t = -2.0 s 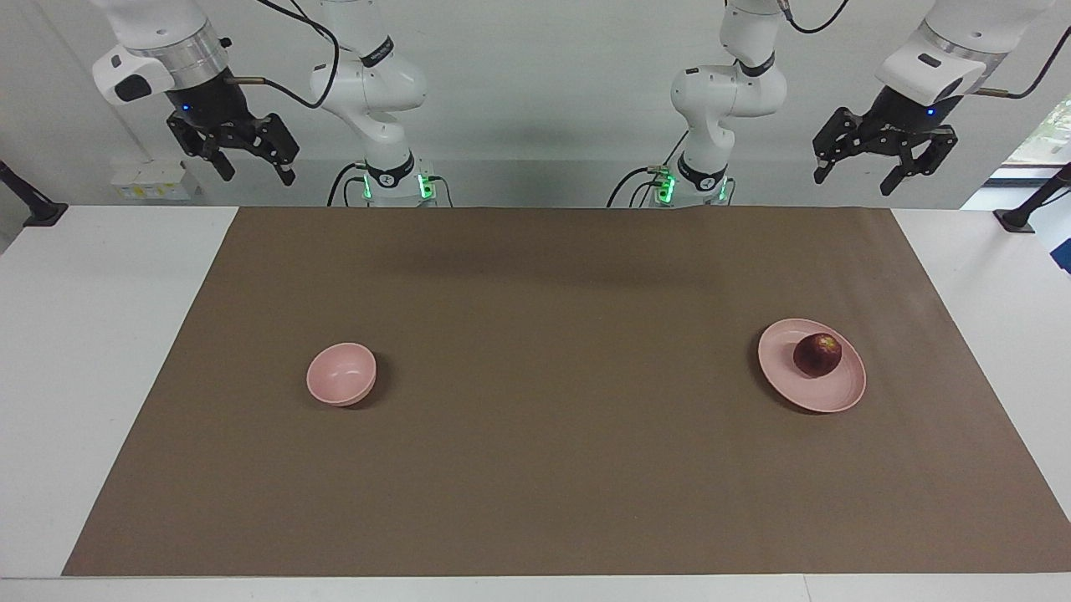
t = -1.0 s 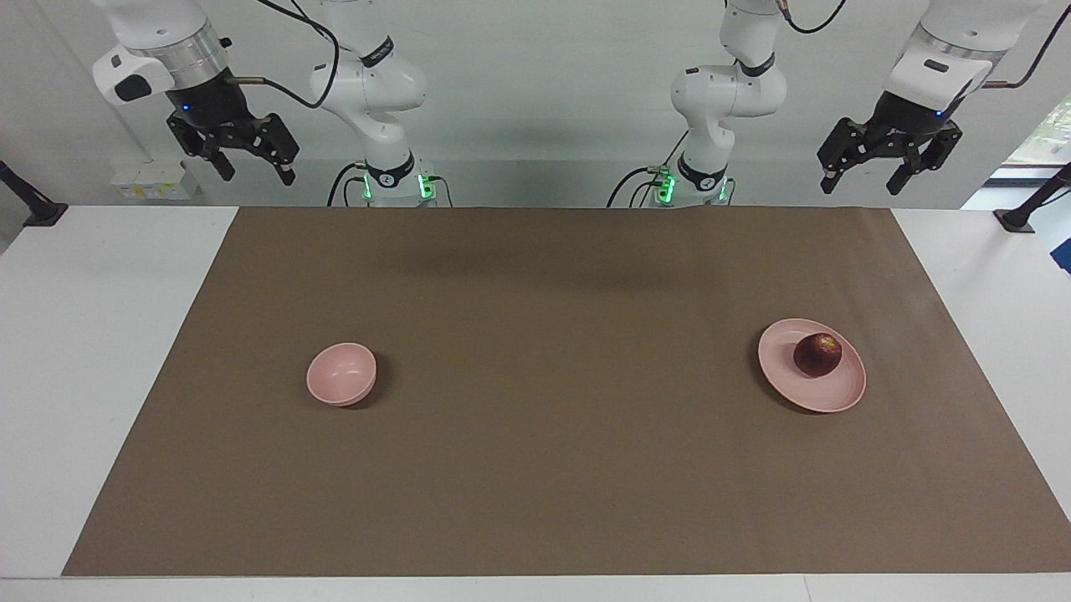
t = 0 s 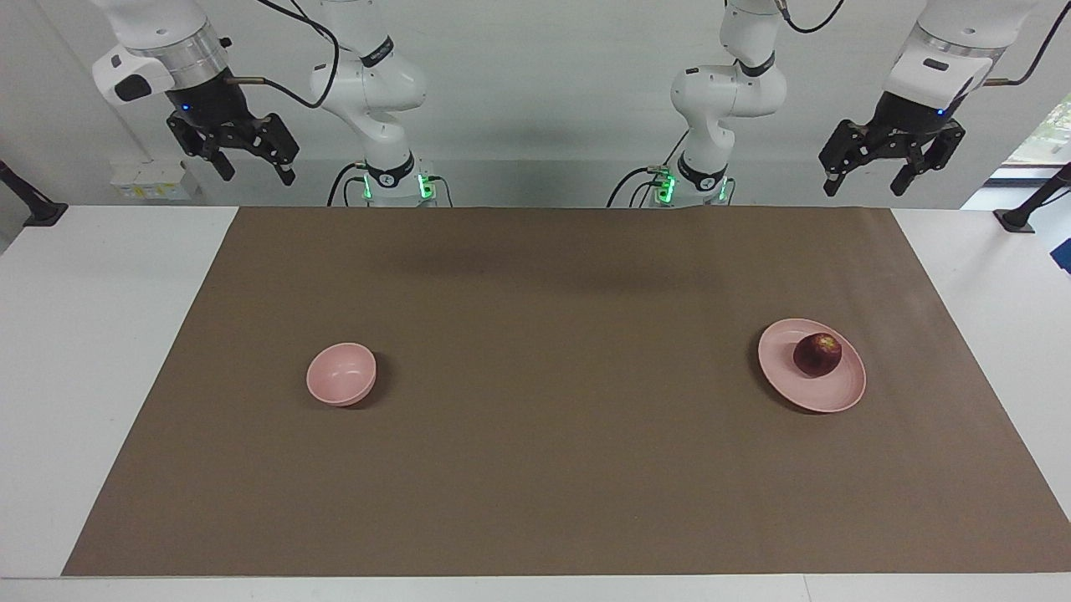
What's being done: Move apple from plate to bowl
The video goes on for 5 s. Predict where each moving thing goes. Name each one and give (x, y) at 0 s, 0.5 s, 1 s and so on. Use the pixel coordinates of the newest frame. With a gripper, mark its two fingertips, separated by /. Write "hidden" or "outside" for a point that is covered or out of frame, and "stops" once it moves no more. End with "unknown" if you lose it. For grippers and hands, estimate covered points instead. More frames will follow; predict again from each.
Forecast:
dark red apple: (817, 355) (817, 355) (817, 355) (817, 355) (817, 355) (819, 355) (822, 356) (826, 359) (774, 344) (695, 314) (651, 292)
robot's left gripper: (833, 192)/(896, 191) (841, 250)/(904, 250) (858, 300)/(918, 303) (844, 324)/(899, 327) (813, 349)/(863, 352) (802, 353)/(849, 356) (808, 357)/(844, 360) (813, 361)/(850, 363) (762, 341)/(796, 348) (682, 304)/(711, 321) (634, 274)/(657, 297)

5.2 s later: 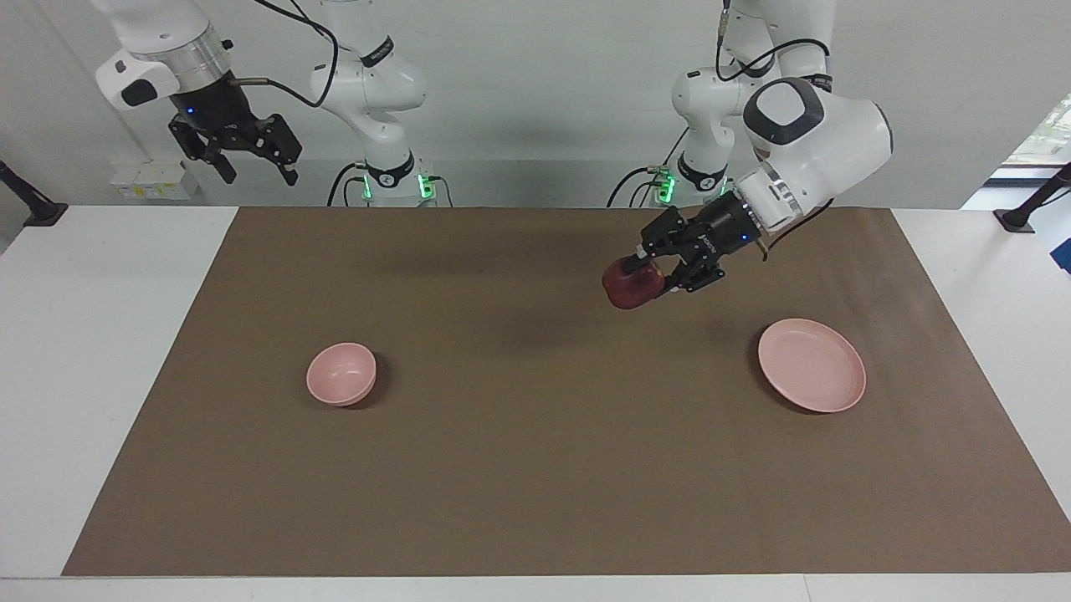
dark red apple: (633, 283) (619, 281) (619, 281) (609, 275) stops
robot's left gripper: (629, 270)/(651, 294) (616, 267)/(639, 291) (615, 268)/(638, 292) (602, 261)/(626, 285) stops
robot's right gripper: (235, 179)/(292, 181) (326, 223)/(373, 224) (425, 261)/(452, 271) (473, 273)/(477, 299) (524, 273)/(522, 312) (568, 262)/(568, 302) (582, 255)/(586, 294) (586, 260)/(589, 299) (588, 261)/(591, 299) (595, 262)/(598, 296) (596, 266)/(600, 296)

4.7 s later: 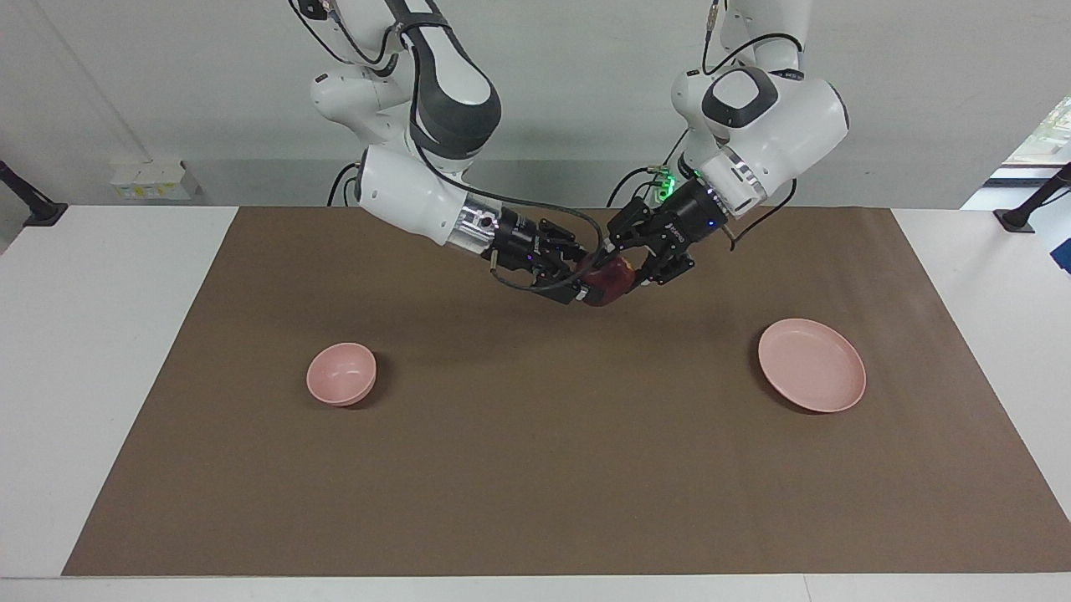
dark red apple: (604, 278) (597, 281) (561, 301) (483, 335) (363, 355) (332, 363) (336, 370) stops
robot's left gripper: (597, 265)/(622, 289) (597, 264)/(623, 289) (603, 264)/(641, 295) (632, 283)/(681, 302) (703, 297)/(756, 304) (732, 303)/(785, 305) (785, 267)/(844, 268) (820, 235)/(882, 235) (840, 235)/(901, 233) stops
robot's right gripper: (597, 266)/(600, 295) (592, 270)/(596, 298) (559, 290)/(566, 314) (479, 326)/(496, 345) (349, 353)/(377, 362) (318, 360)/(349, 367) (320, 369)/(356, 377) (279, 351)/(329, 359) (248, 246)/(304, 254) (244, 176)/(304, 182) (236, 184)/(297, 185)

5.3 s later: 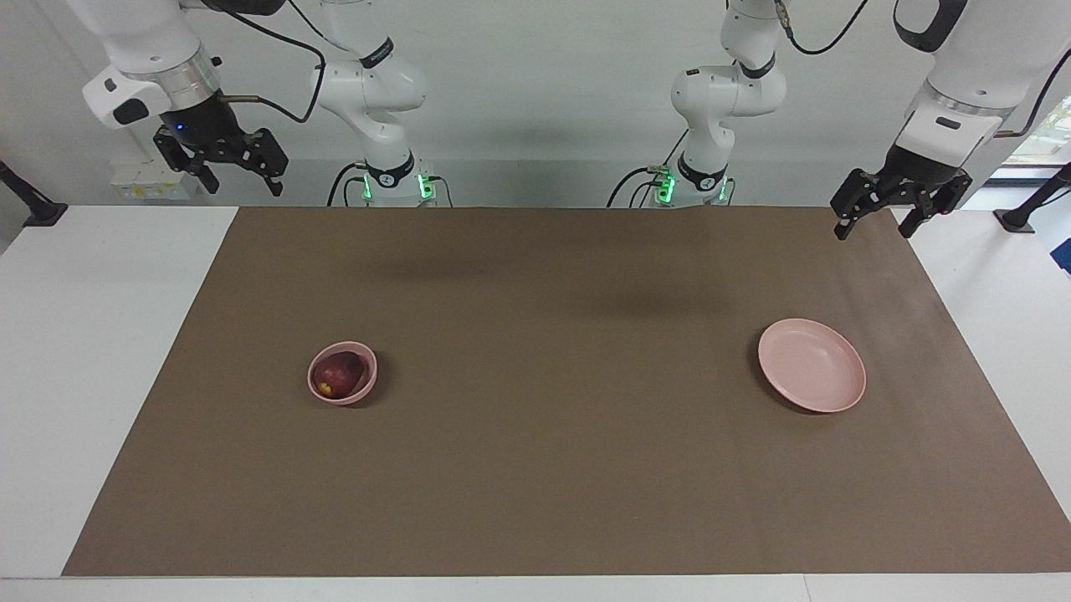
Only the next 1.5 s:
robot's right gripper: (218, 188)/(277, 191) (199, 175)/(262, 178) (213, 173)/(275, 175) (220, 175)/(283, 176)

